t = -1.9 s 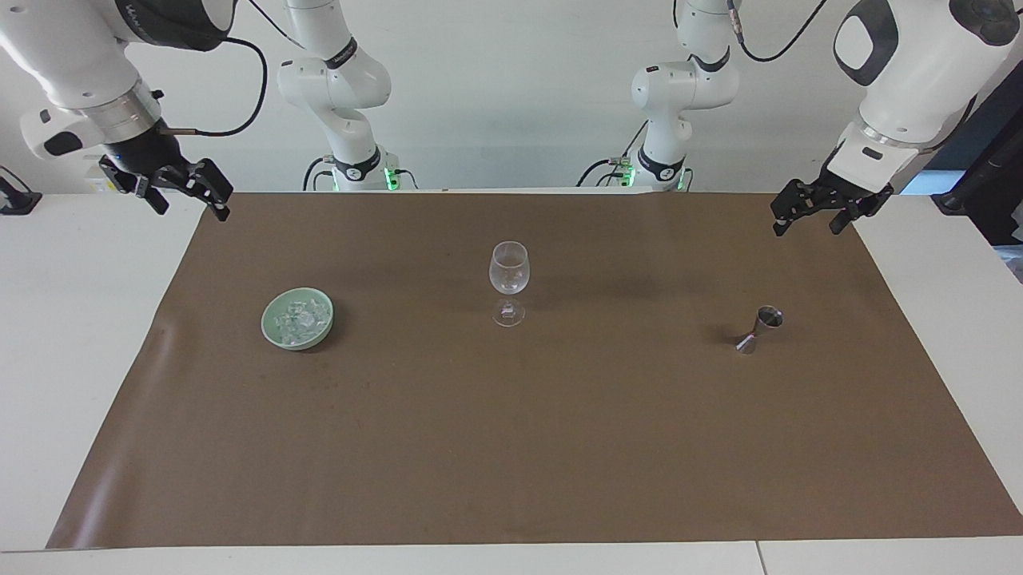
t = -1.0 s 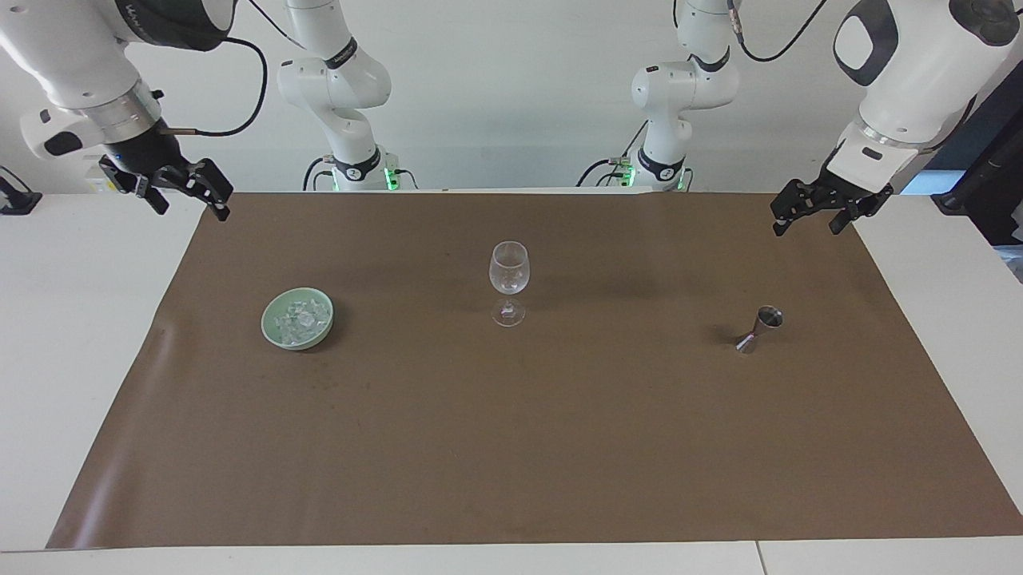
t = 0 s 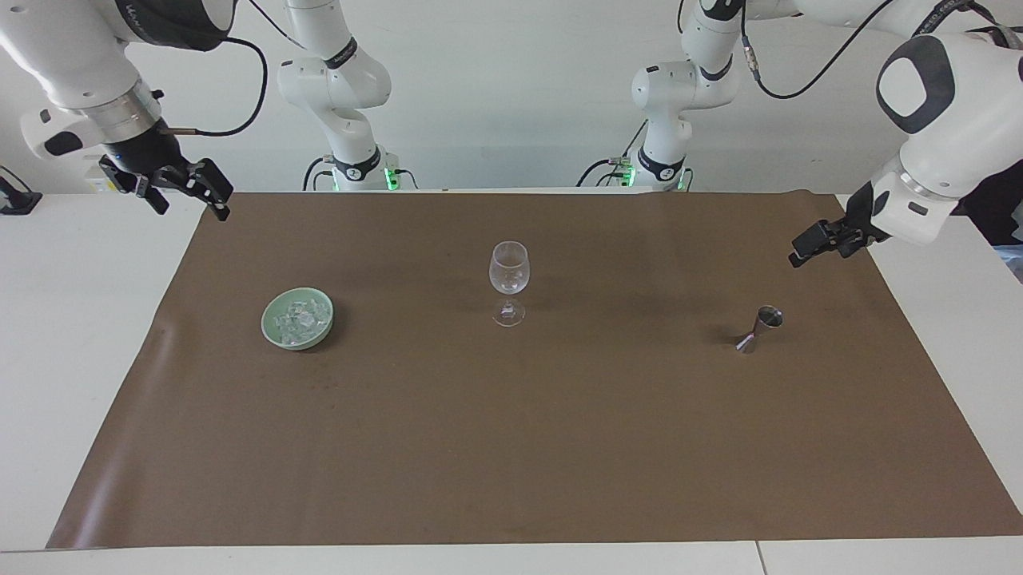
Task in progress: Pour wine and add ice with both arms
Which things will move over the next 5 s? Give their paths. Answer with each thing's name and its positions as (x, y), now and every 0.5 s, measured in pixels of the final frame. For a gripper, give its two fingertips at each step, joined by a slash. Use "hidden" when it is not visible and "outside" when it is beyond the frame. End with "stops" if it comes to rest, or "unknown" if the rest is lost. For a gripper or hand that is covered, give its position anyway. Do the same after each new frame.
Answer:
robot's left gripper: (798, 262)/(842, 253) (820, 293)/(828, 261) (843, 338)/(826, 294) (826, 332)/(807, 289) (822, 346)/(798, 304) (796, 338)/(777, 300) (795, 339)/(773, 302) (783, 346)/(756, 310) (772, 348)/(745, 314) (770, 349)/(743, 316) (764, 350)/(742, 323)

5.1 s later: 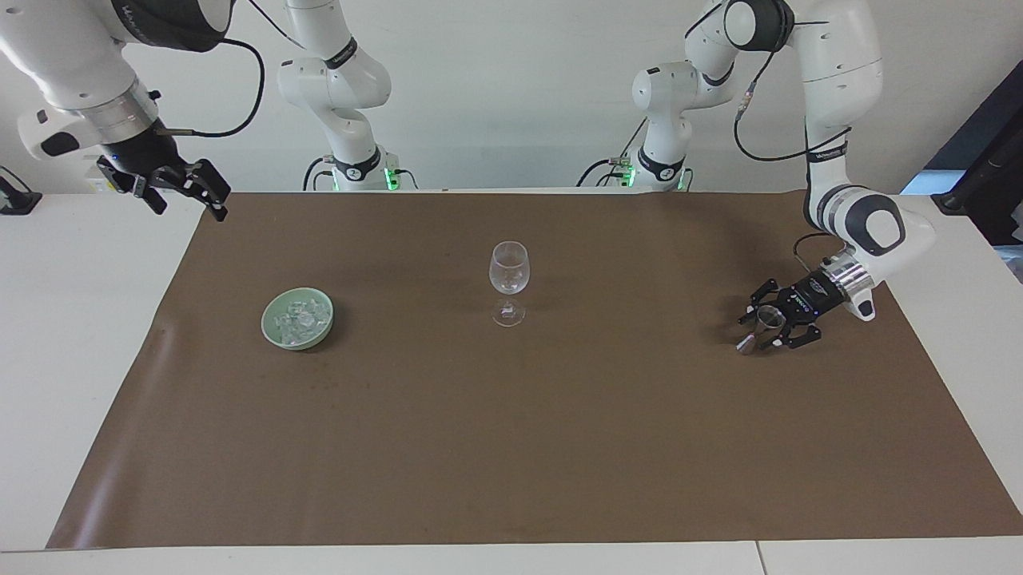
metal jigger: (758, 329) (758, 328) (761, 316) (751, 283) (700, 244) (616, 240) (573, 238) (559, 244) (553, 248) stops
robot's left gripper: (762, 349)/(743, 325) (755, 343)/(747, 333) (759, 336)/(751, 328) (757, 294)/(750, 285) (693, 258)/(689, 248) (611, 254)/(608, 244) (573, 251)/(571, 242) (564, 259)/(562, 250) (551, 260)/(550, 251) stops
robot's right gripper: (163, 210)/(220, 216) (163, 210)/(220, 216) (164, 210)/(220, 216) (164, 210)/(220, 216) (163, 207)/(219, 214) (179, 214)/(234, 219) (218, 239)/(268, 241) (240, 272)/(287, 268) (252, 300)/(298, 294) (266, 314)/(308, 308) (284, 316)/(321, 310)

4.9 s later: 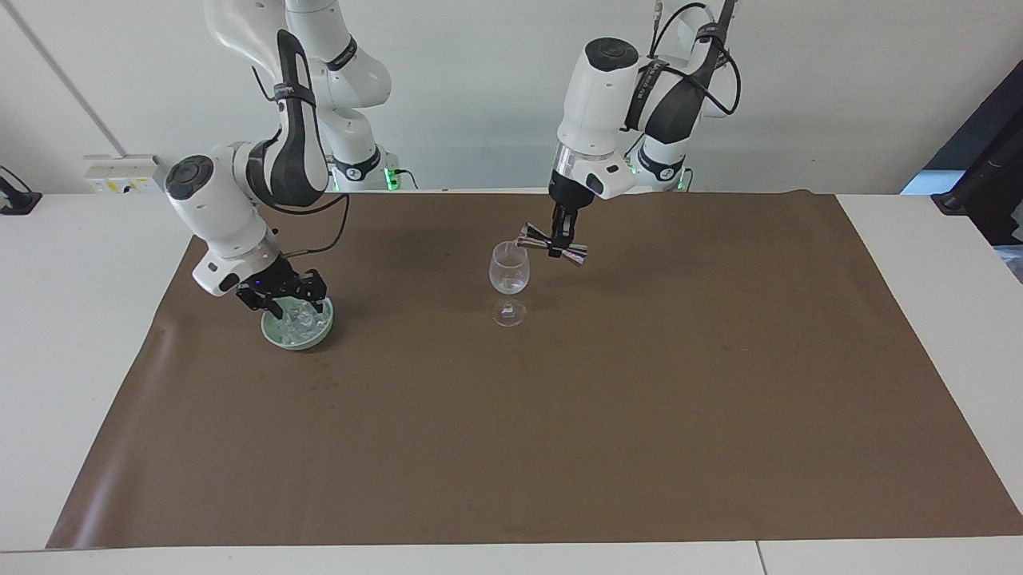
metal jigger: (551, 244) (549, 248) (547, 248) (541, 242) (543, 246) (569, 255) (626, 271) (684, 288) (715, 309) (737, 319) (749, 320)
clear ice cube: (302, 318) (302, 318) (302, 318) (302, 318) (302, 318) (302, 318) (302, 318) (302, 318) (302, 318) (301, 316) (319, 300)
robot's left gripper: (554, 256)/(554, 249) (552, 261)/(553, 254) (551, 258)/(553, 252) (545, 253)/(547, 247) (546, 256)/(548, 249) (565, 263)/(565, 255) (622, 283)/(621, 274) (688, 302)/(685, 294) (713, 323)/(709, 314) (736, 331)/(731, 322) (748, 332)/(742, 323)
robot's right gripper: (282, 316)/(319, 310) (288, 315)/(320, 311) (290, 317)/(318, 314) (291, 317)/(318, 315) (293, 320)/(317, 318) (294, 320)/(317, 318) (295, 320)/(316, 318) (297, 320)/(314, 319) (299, 320)/(312, 319) (298, 319)/(311, 318) (299, 302)/(314, 301)

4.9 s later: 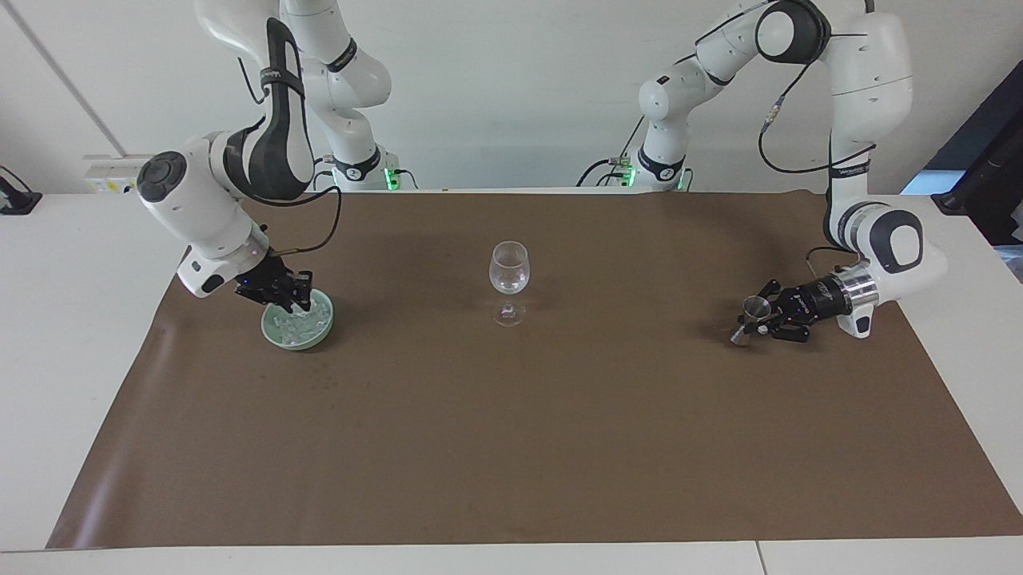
clear ice cube: (297, 310) (384, 271) (469, 239) (509, 246) (507, 251) (510, 279) stops
robot's left gripper: (747, 331)/(742, 323) (747, 333)/(742, 324) (742, 332)/(737, 323) (758, 341)/(738, 309) (780, 336)/(761, 302) (810, 321)/(803, 293) (803, 288)/(824, 272) (771, 256)/(813, 250) (763, 243)/(812, 239) (785, 223)/(837, 221) (780, 217)/(832, 216)
robot's right gripper: (293, 309)/(307, 308) (354, 268)/(369, 268) (466, 239)/(482, 239) (504, 248)/(519, 248) (500, 250)/(515, 250) (496, 245)/(516, 245) (407, 255)/(448, 261) (272, 262)/(321, 274) (201, 243)/(255, 250) (188, 208)/(246, 209) (186, 217)/(246, 219)

